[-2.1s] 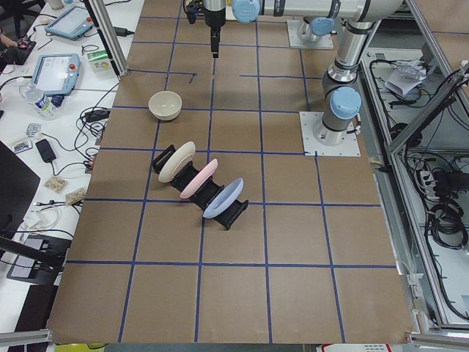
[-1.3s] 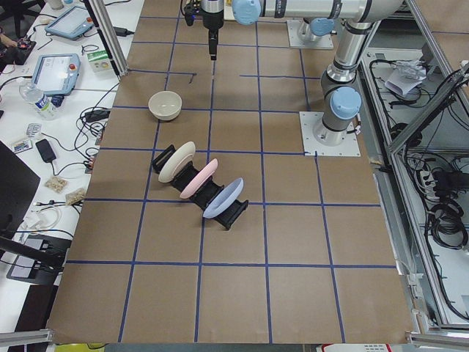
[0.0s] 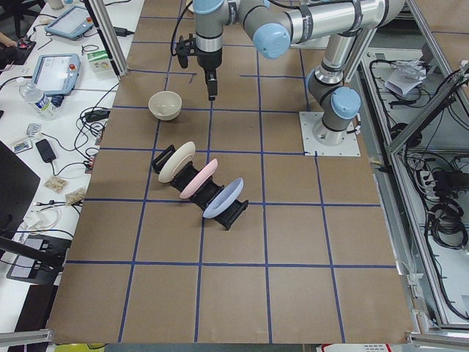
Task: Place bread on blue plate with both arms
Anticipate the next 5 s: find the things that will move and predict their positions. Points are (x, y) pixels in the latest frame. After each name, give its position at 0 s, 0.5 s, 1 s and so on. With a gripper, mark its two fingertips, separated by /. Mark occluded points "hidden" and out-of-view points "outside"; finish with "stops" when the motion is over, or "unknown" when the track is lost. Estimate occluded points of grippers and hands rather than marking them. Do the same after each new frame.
blue plate: (224, 198) (224, 198) (224, 198) (224, 198) (223, 198) (223, 197) (225, 193) (232, 185) (238, 177) (240, 155) (234, 111)
left gripper: (212, 100)/(212, 96) (222, 152)/(218, 147) (230, 189)/(224, 184) (233, 198)/(226, 192) (235, 206)/(228, 199) (234, 203)/(229, 199) (236, 199)/(233, 196) (243, 193)/(241, 190) (251, 188)/(248, 184) (253, 170)/(251, 166) (242, 129)/(241, 126)

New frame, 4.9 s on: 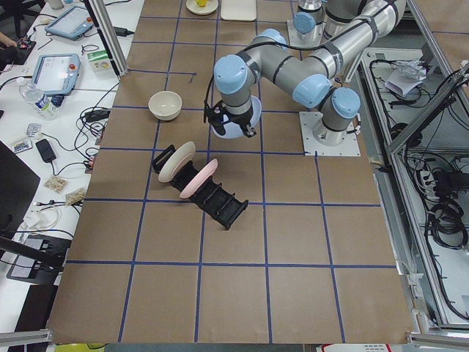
blue plate: (237, 117) (224, 88) (217, 70) (219, 71) stops
yellow ridged bread: hidden hidden hidden (243, 2) (240, 12) hidden hidden (222, 57) (222, 65) (221, 73) (221, 77)
left gripper: (247, 136)/(245, 132) (225, 106)/(225, 102) (211, 87)/(212, 83) (212, 88)/(213, 83) (211, 89)/(212, 83) (208, 86)/(210, 80) (214, 76)/(215, 71) (223, 62)/(223, 59) stops
right gripper: outside outside outside outside (234, 15)/(235, 11) (227, 30)/(228, 25) (222, 45)/(223, 40) (218, 59)/(219, 54) (219, 65)/(219, 60) (219, 70)/(219, 65) (218, 63)/(218, 58)

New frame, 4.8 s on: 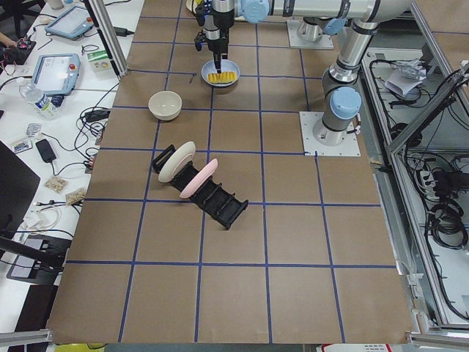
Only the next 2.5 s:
right gripper: (219, 73)/(218, 68) (217, 52)/(217, 48) (218, 35)/(218, 32) (218, 30)/(218, 27) stops

